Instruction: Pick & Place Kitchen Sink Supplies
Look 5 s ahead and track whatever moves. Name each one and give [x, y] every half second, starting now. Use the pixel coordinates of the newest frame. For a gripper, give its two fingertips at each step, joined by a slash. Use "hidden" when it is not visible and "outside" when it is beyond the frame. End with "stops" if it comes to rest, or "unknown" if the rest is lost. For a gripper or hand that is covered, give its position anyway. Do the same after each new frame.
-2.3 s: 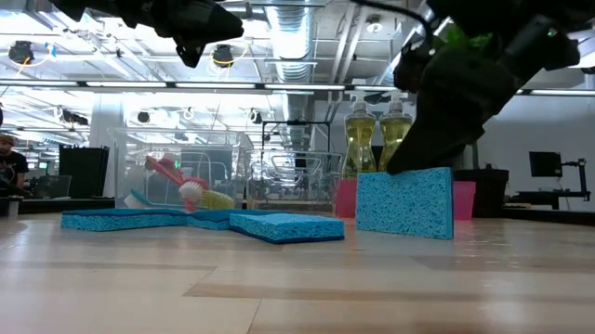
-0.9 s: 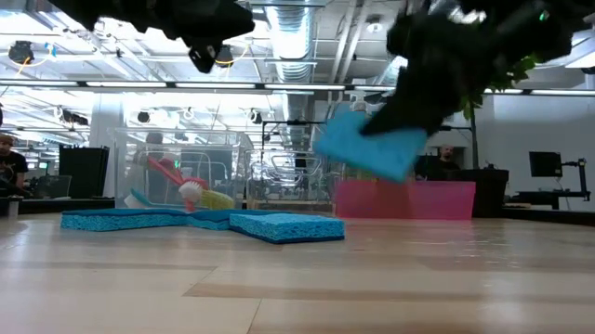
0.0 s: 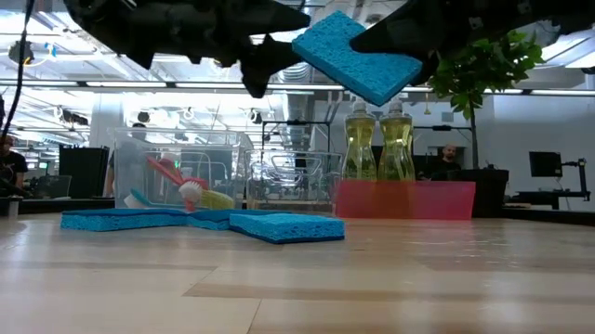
blue sponge: [357, 58] [356, 62] [357, 65] [343, 69] [321, 73] [276, 86] [271, 132] [294, 208] stops
left gripper: [310, 19]/[306, 55] [335, 29]/[325, 58] [337, 37]/[332, 45] [328, 43]/[323, 48] [310, 50]/[305, 53] [271, 66]/[267, 66] [268, 92]/[263, 94] [273, 108]/[263, 112] [260, 119]/[258, 124] [236, 111]/[236, 121] [235, 91]/[243, 109]
right gripper: [350, 44]/[359, 51] [349, 48]/[358, 56] [350, 48]/[360, 57] [373, 111]/[382, 114] [391, 167]/[398, 167] [383, 193]/[388, 196] [378, 195]/[384, 197] [378, 194]/[383, 196] [375, 181]/[380, 184] [350, 140]/[355, 140] [325, 143]/[331, 141]

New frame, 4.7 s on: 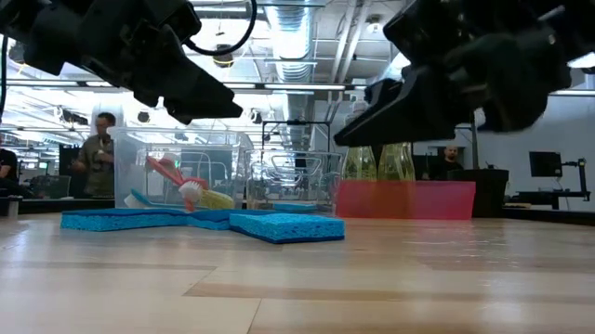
blue sponge: [286, 226] [286, 226] [286, 226] [286, 226] [285, 226] [290, 223] [292, 220] [292, 195] [292, 166] [292, 142] [292, 118]
left gripper: [233, 95]/[242, 112] [236, 88]/[244, 107] [238, 83]/[245, 102] [239, 82]/[246, 100] [239, 82]/[246, 100] [239, 82]/[246, 100] [239, 82]/[246, 100] [241, 82]/[247, 103] [244, 83]/[247, 106] [253, 72]/[253, 100] [262, 62]/[259, 94]
right gripper: [335, 141]/[340, 140] [318, 144]/[324, 141] [311, 159]/[309, 152] [325, 174]/[312, 168] [327, 221]/[314, 209] [330, 229]/[320, 217] [329, 230]/[326, 217] [325, 204]/[325, 194] [319, 173]/[322, 164] [315, 150]/[319, 143] [311, 128]/[316, 121]

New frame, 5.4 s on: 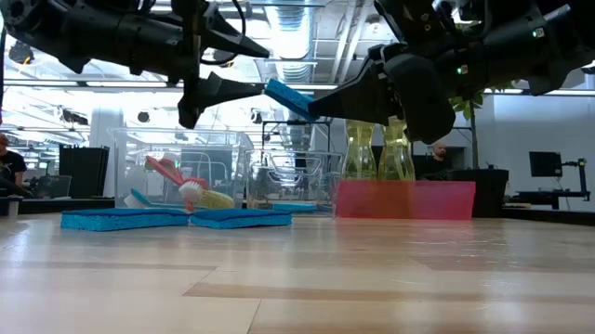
blue sponge: [292, 99] [293, 90] [294, 84] [296, 83] [298, 82] [298, 81] [297, 92] [291, 114] [285, 120] [284, 120] [299, 193]
left gripper: [270, 54]/[264, 89] [276, 47]/[271, 84] [296, 52]/[289, 89] [312, 62]/[302, 93] [311, 64]/[301, 87] [310, 71]/[302, 82] [307, 87]/[300, 90] [298, 111]/[293, 111] [292, 118]/[287, 118] [292, 118]/[287, 119] [297, 111]/[287, 122]
right gripper: [308, 109]/[313, 104] [308, 100]/[313, 95] [308, 94]/[313, 89] [308, 95]/[314, 89] [309, 97]/[314, 91] [311, 105]/[314, 96] [314, 126]/[317, 113] [321, 166]/[323, 150] [325, 189]/[325, 173] stops

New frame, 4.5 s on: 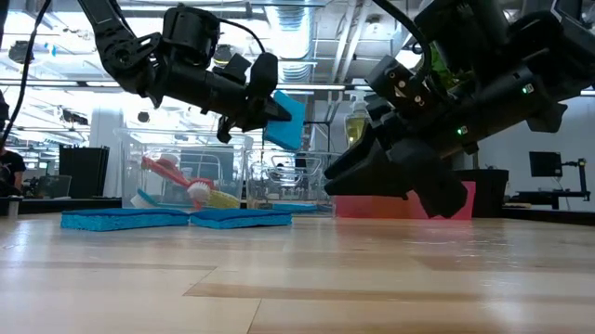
blue sponge: [284, 120] [299, 193] [301, 210] [301, 210] [301, 210] [301, 210] [301, 210] [301, 210] hidden [301, 210] [301, 210]
blue sponge: [241, 218] [241, 218] [241, 218] [241, 218] [241, 218] [241, 218] [239, 218] [236, 218] [236, 207] [238, 173] [240, 162]
left gripper: [292, 118]/[287, 119] [297, 111]/[287, 122] [308, 85]/[297, 98] [265, 67]/[266, 82] [240, 90]/[244, 102] [228, 139]/[227, 146] [219, 170]/[216, 174] [217, 176]/[213, 180] [216, 178]/[212, 183] [218, 171]/[212, 176] [218, 148]/[204, 169]
right gripper: [324, 189]/[324, 173] [324, 189]/[324, 173] [321, 186]/[320, 172] [309, 176]/[310, 163] [297, 184]/[300, 172] [286, 205]/[291, 194] [278, 218]/[284, 209] [273, 219]/[280, 213] [277, 210]/[282, 205] [283, 162]/[287, 158] [286, 155]/[290, 150]

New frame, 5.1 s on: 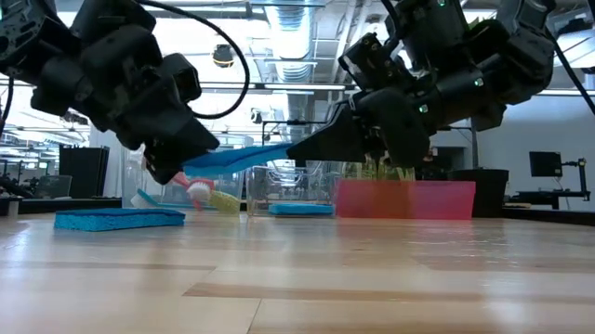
blue sponge: [240, 160] [240, 149] [243, 146] [249, 141] [262, 131] [288, 109] [277, 74] [278, 110] [288, 127] [312, 180] [317, 191]
left gripper: [218, 144]/[203, 167] [223, 131]/[206, 153] [230, 128]/[219, 135] [232, 126]/[224, 133] [245, 120]/[237, 125] [274, 105]/[269, 105] [269, 71]/[265, 71] [272, 105]/[268, 105] [277, 111]/[272, 111] [283, 107]/[270, 111] [250, 134]/[244, 138]
right gripper: [286, 153]/[291, 148] [285, 146]/[290, 142] [286, 148]/[291, 143] [292, 165]/[290, 159] [302, 192]/[301, 181] [314, 219]/[311, 206] [313, 218]/[310, 205] [313, 218]/[310, 206] [314, 218]/[310, 207] [315, 220]/[312, 210] [317, 225]/[314, 214]

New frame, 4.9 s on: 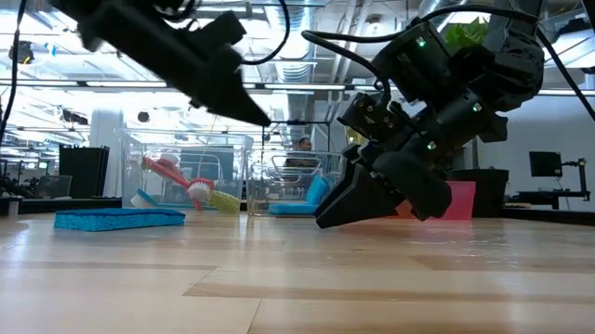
blue sponge: [119, 219] [119, 219] [119, 219] [120, 218] [160, 201] [189, 181] [204, 162] [218, 142] [256, 107] [274, 90] [273, 89]
left gripper: [270, 122]/[265, 125] [169, 182]/[158, 188] [98, 210]/[116, 204] [83, 226]/[106, 211] [126, 198]/[136, 181] [154, 173]/[160, 153] [166, 149]/[173, 127] [176, 125]/[183, 101] [221, 84]/[217, 74] [242, 65]/[234, 60] [240, 62]/[229, 64]
right gripper: [317, 225]/[314, 214] [317, 225]/[314, 214] [317, 224]/[314, 214] [315, 221]/[312, 210] [313, 217]/[309, 207] [310, 213]/[306, 203] [305, 184]/[299, 171] [300, 147]/[291, 133] [297, 126]/[304, 112] [291, 111]/[306, 101] [287, 102]/[300, 96]

